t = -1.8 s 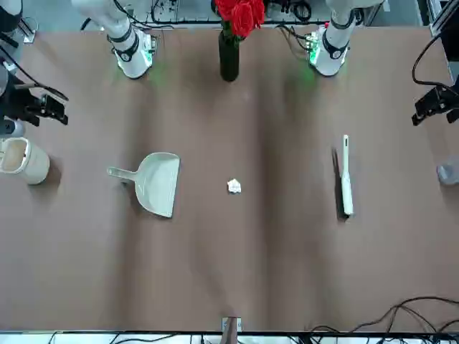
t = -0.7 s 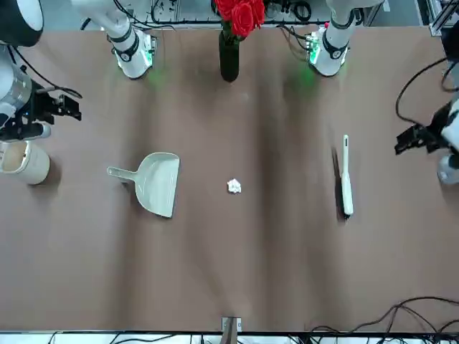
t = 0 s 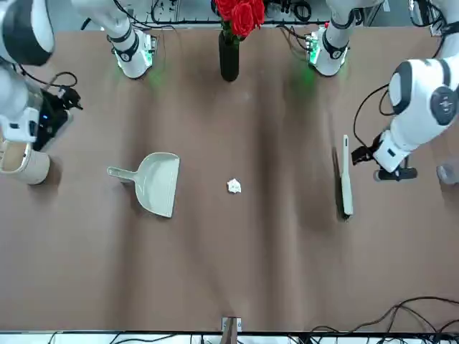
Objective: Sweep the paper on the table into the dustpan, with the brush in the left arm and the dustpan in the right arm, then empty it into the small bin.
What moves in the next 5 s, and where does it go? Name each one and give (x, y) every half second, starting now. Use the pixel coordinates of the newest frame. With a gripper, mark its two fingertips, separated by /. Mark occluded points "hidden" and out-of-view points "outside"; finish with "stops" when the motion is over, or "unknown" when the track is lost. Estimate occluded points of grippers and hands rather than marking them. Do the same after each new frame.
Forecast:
pale green dustpan: (152, 183) (152, 183) (152, 183) (152, 183) (152, 183) (152, 183) (153, 181) (156, 178) (164, 178) (177, 179) (185, 179)
hand brush with black bristles: (346, 179) (346, 179) (346, 179) (346, 179) (347, 180) (348, 183) (343, 189) (326, 193) (296, 190) (261, 180) (250, 170)
left gripper: (69, 125)/(53, 143) (88, 143)/(80, 162) (104, 157)/(101, 176) (115, 163)/(112, 181) (122, 167)/(120, 179) (126, 171)/(124, 177) (128, 171)/(128, 176) (133, 171)/(132, 176) (142, 171)/(141, 176) (156, 170)/(156, 175) (166, 170)/(165, 175)
right gripper: (375, 176)/(398, 176) (358, 170)/(378, 168) (343, 166)/(362, 164) (340, 167)/(357, 165) (342, 168)/(353, 167) (345, 171)/(351, 170) (341, 174)/(346, 174) (323, 177)/(329, 177) (294, 177)/(300, 177) (260, 171)/(265, 172) (248, 163)/(254, 164)

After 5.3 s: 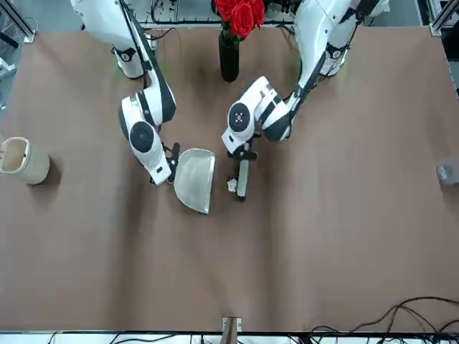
pale green dustpan: (190, 179) (195, 182) (196, 183) (196, 183) (194, 185) (190, 188) (183, 191) (173, 193) (159, 201) (141, 212) (124, 214)
hand brush with black bristles: (245, 164) (236, 163) (226, 158) (220, 160) (224, 170) (257, 181) (313, 195) (357, 199) (358, 194) (349, 190) (347, 188)
crumpled white paper: (233, 186) (227, 182) (219, 176) (213, 178) (208, 180) (203, 184) (197, 186) (187, 188) (173, 199) (155, 216) (139, 222)
left gripper: (171, 171)/(171, 176) (177, 172)/(176, 177) (178, 173)/(177, 178) (178, 173)/(177, 178) (175, 174)/(174, 179) (169, 177)/(168, 182) (161, 176)/(159, 181) (151, 174)/(148, 179) (139, 176)/(136, 180) (126, 178)/(122, 181) (114, 175)/(109, 177)
right gripper: (242, 158)/(248, 158) (234, 156)/(240, 157) (224, 152)/(229, 153) (217, 153)/(223, 153) (220, 160)/(226, 160) (253, 172)/(259, 171) (309, 184)/(314, 183) (354, 189)/(360, 188) (356, 187)/(362, 187) (348, 182)/(353, 182) (345, 179)/(351, 179)

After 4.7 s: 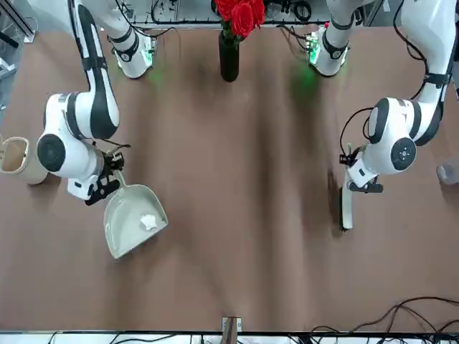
pale green dustpan: (133, 215) (118, 213) (91, 212) (64, 212) (39, 211) (24, 203) (18, 200) (19, 201) (19, 201) (20, 202) (30, 192)
hand brush with black bristles: (347, 189) (346, 187) (347, 188) (347, 189) (348, 190) (347, 193) (346, 193) (344, 189) (343, 185) (342, 181) (341, 180)
crumpled white paper: (148, 222) (133, 221) (108, 226) (83, 231) (59, 236) (33, 231) (19, 231) (15, 233) (10, 234) (6, 236) (22, 218)
left gripper: (121, 177)/(117, 180) (109, 173)/(104, 176) (92, 173)/(87, 174) (74, 172)/(69, 171) (60, 171)/(54, 170) (54, 170)/(50, 166) (55, 174)/(52, 169) (56, 178)/(53, 173) (57, 182)/(54, 177) (57, 186)/(55, 181) (65, 176)/(62, 171)
right gripper: (346, 181)/(351, 181) (345, 178)/(351, 178) (345, 178)/(351, 178) (346, 179)/(352, 179) (346, 179)/(352, 179) (346, 181)/(351, 181) (344, 181)/(350, 181) (343, 177)/(349, 177) (342, 174)/(348, 174) stops

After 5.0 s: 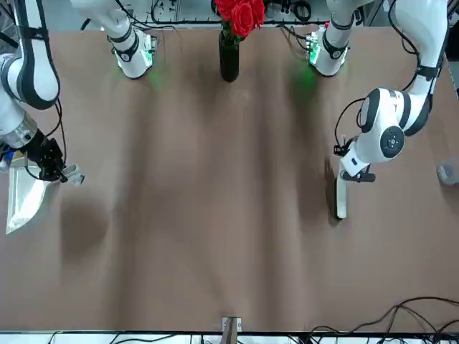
pale green dustpan: (30, 192) (24, 176) (27, 168) (29, 161) (31, 158) (32, 155) (32, 149) (32, 145) (32, 142) (30, 138) (28, 134)
crumpled white paper: (22, 218) (9, 201) (10, 191) (12, 182) (14, 176) (15, 171) (16, 165) (15, 158) (16, 156) (15, 153) (12, 149)
left gripper: (65, 176)/(62, 171) (57, 161)/(54, 157) (56, 153)/(53, 149) (56, 145)/(53, 140) (56, 140)/(52, 135) (55, 135)/(52, 130) (54, 128)/(51, 123) (51, 122)/(47, 118) (50, 118)/(46, 114) (47, 114)/(44, 110) (44, 110)/(40, 106)
right gripper: (339, 172)/(345, 172) (338, 172)/(344, 172) (338, 172)/(344, 172) (337, 173)/(344, 173) (336, 174)/(349, 173) (335, 175)/(353, 174) (362, 186)/(384, 185) (409, 177)/(436, 175) (425, 153)/(450, 152) (437, 130)/(458, 129) (445, 112)/(458, 111)

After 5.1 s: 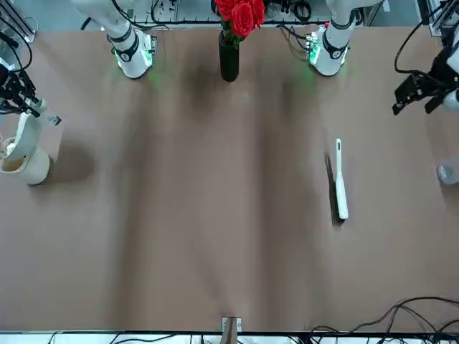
pale green dustpan: (27, 133) (29, 132) (28, 129) (30, 128) (30, 126) (29, 124) (28, 122) (27, 121) stops
crumpled white paper: (11, 148) (14, 150) (12, 148) (14, 148) (14, 147) (15, 146) (13, 144) (12, 142) (20, 142) (18, 140) (17, 139)
left gripper: (43, 109)/(39, 105) (44, 106)/(41, 102) (42, 102)/(38, 97) (42, 100)/(38, 95) (41, 96)/(37, 92) (40, 93)/(36, 89) (38, 91)/(35, 87) (36, 89)/(32, 84) (40, 87)/(36, 83) (37, 86)/(33, 82) (35, 85)/(32, 81)
right gripper: (448, 109)/(458, 107) (454, 120)/(458, 122) (452, 125)/(458, 126) (432, 138)/(458, 140) (431, 142)/(458, 143) (430, 144)/(458, 145) (427, 145)/(458, 145) (423, 143)/(457, 144) (418, 142)/(454, 143) (414, 141)/(452, 142) (409, 140)/(450, 141)

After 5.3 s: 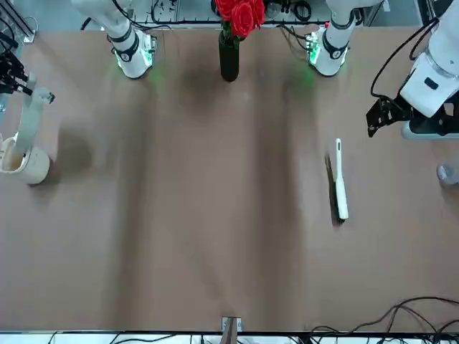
pale green dustpan: (29, 118) (28, 113) (27, 112) (26, 110) (27, 109) (25, 109) (22, 109) (20, 111) (19, 111) (19, 110) (21, 108)
left gripper: (35, 84)/(32, 80) (32, 79)/(28, 75) (30, 77)/(26, 74) (28, 76)/(24, 72) (28, 74)/(23, 70) (26, 73)/(22, 69) (23, 72)/(19, 68) (22, 73)/(18, 70) (22, 73)/(17, 70) (22, 71)/(17, 68) (22, 69)/(17, 66)

